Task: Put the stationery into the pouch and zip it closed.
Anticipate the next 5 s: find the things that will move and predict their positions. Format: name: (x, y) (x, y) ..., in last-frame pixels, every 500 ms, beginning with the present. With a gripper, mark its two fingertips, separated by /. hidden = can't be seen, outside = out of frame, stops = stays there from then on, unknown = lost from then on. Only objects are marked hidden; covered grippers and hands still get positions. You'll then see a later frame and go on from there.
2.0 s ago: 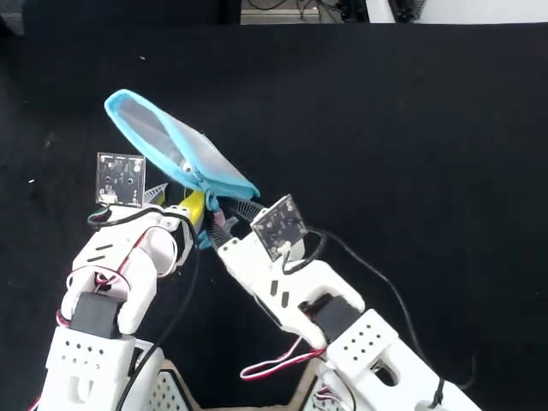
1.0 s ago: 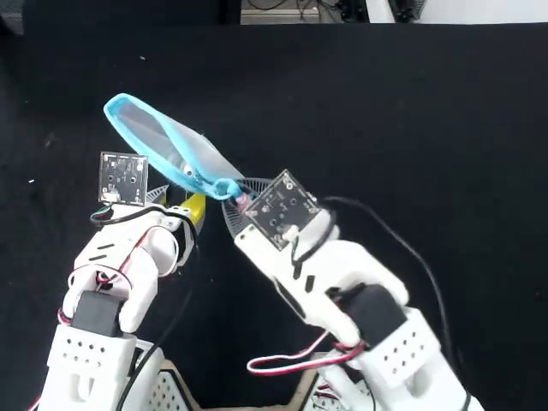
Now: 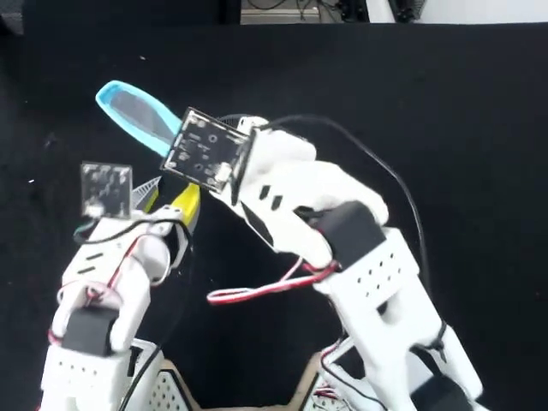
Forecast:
translucent pouch with blue trim: (161, 144) (162, 146) (163, 147) (165, 145) (166, 144) (176, 146) (185, 147) (185, 147) (185, 146) (188, 142) (195, 144)
left gripper: (161, 176)/(197, 182) (162, 179)/(207, 187) (162, 179)/(213, 188) (163, 174)/(214, 185) (163, 170)/(215, 181) (160, 178)/(212, 188) (159, 185)/(211, 194) (172, 173)/(220, 186) (176, 174)/(220, 187) (177, 174)/(216, 186) (178, 187)/(204, 196)
right gripper: (200, 134)/(208, 123) (199, 138)/(206, 128) (200, 139)/(207, 129) (203, 135)/(210, 125) (207, 132)/(213, 121) (204, 133)/(211, 123) (201, 134)/(208, 125) (201, 134)/(208, 125) (201, 134)/(208, 125) (201, 134)/(208, 125) (198, 150)/(205, 141)

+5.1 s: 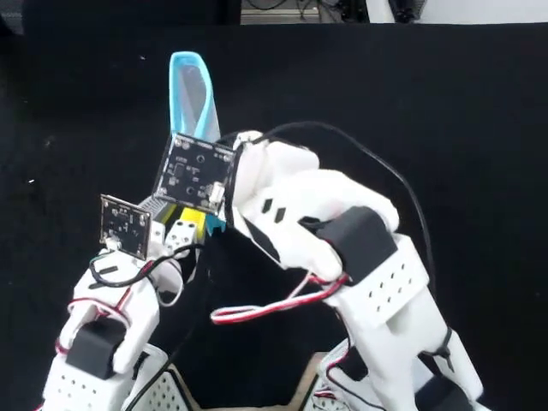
translucent pouch with blue trim: (197, 144) (212, 161) (218, 165) (215, 166) (213, 165) (214, 164) (217, 165) (219, 163) (227, 150) (214, 151) (203, 157)
left gripper: (177, 190)/(201, 199) (181, 189)/(189, 195) (183, 193)/(192, 199) (181, 193)/(191, 199) (181, 193)/(190, 199) (182, 194)/(191, 200) (182, 194)/(191, 200) (183, 194)/(192, 200) (186, 197)/(192, 200) (185, 200)/(212, 211) (187, 188)/(226, 210)
right gripper: (197, 154)/(204, 145) (211, 162)/(218, 152) (207, 176)/(214, 165) (201, 184)/(210, 171) (196, 184)/(204, 168) (203, 171)/(211, 157) (207, 169)/(214, 158) (211, 168)/(217, 158) (245, 140)/(251, 133) (233, 140)/(239, 132) (217, 135)/(223, 127)

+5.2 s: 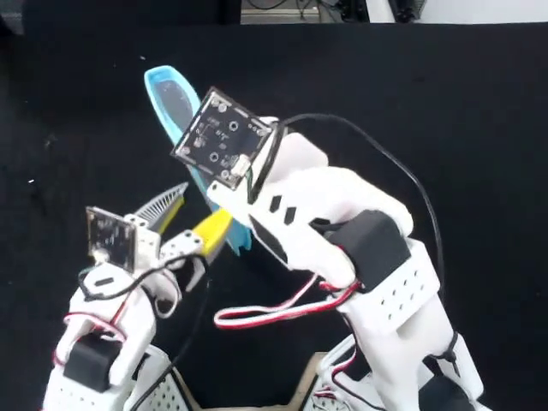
translucent pouch with blue trim: (199, 159) (193, 158) (195, 161) (200, 164) (205, 173) (206, 178) stops
left gripper: (188, 182)/(230, 208) (162, 168)/(202, 189) (171, 171)/(209, 194) (177, 179)/(209, 197) (176, 205)/(199, 207) (181, 206)/(196, 213) stops
right gripper: (211, 132)/(218, 124) (206, 144)/(212, 136) (208, 146)/(214, 138) (213, 149)/(219, 142) (218, 155)/(224, 147) (229, 134)/(236, 126) (237, 110)/(247, 100) (253, 93)/(260, 86) (251, 99)/(261, 89) (248, 104)/(263, 92) (245, 110)/(264, 96)

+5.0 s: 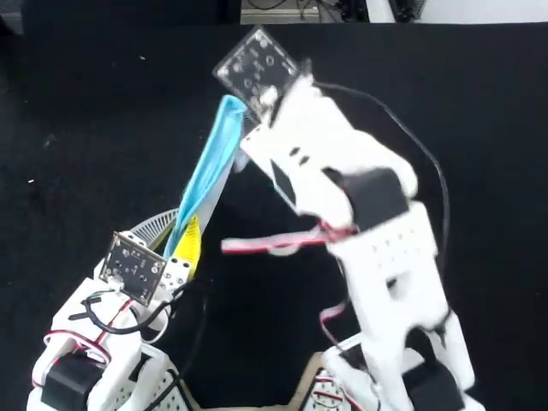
translucent pouch with blue trim: (207, 178) (209, 174) (210, 173) (186, 164) (127, 143) (135, 129) (159, 117) (182, 104) (205, 123) (230, 165) (246, 212)
left gripper: (181, 209)/(196, 215) (183, 205)/(199, 211) (184, 203)/(200, 209) (164, 185)/(178, 190) (112, 141)/(125, 143) (126, 120)/(138, 122) (156, 105)/(169, 108) (186, 90)/(200, 94) (219, 105)/(233, 112) (230, 112)/(252, 123) (185, 131)/(215, 146)
right gripper: (245, 110)/(264, 96) (258, 162)/(272, 150) (262, 197)/(273, 188) (261, 211)/(269, 204) (260, 213)/(267, 205) (264, 212)/(271, 205) (269, 211)/(277, 204) (275, 210)/(282, 204) stops

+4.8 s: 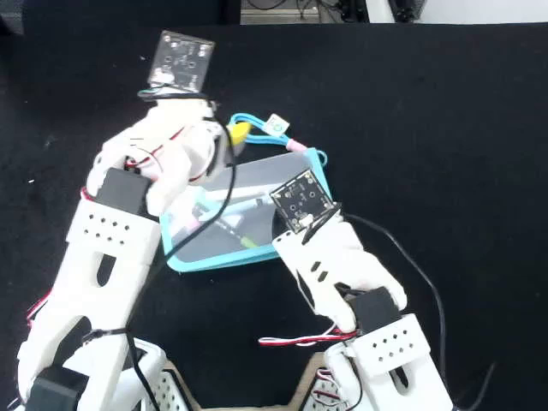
left gripper: (217, 107)/(252, 124) (138, 168)/(160, 179) (120, 207)/(131, 211) (124, 235)/(131, 237) (131, 246)/(137, 248) stops
right gripper: (275, 210)/(282, 204) (276, 208)/(283, 203) (301, 209)/(309, 206) (311, 232)/(319, 228) (339, 241)/(347, 239) (353, 249)/(361, 248) (354, 260)/(361, 259) stops

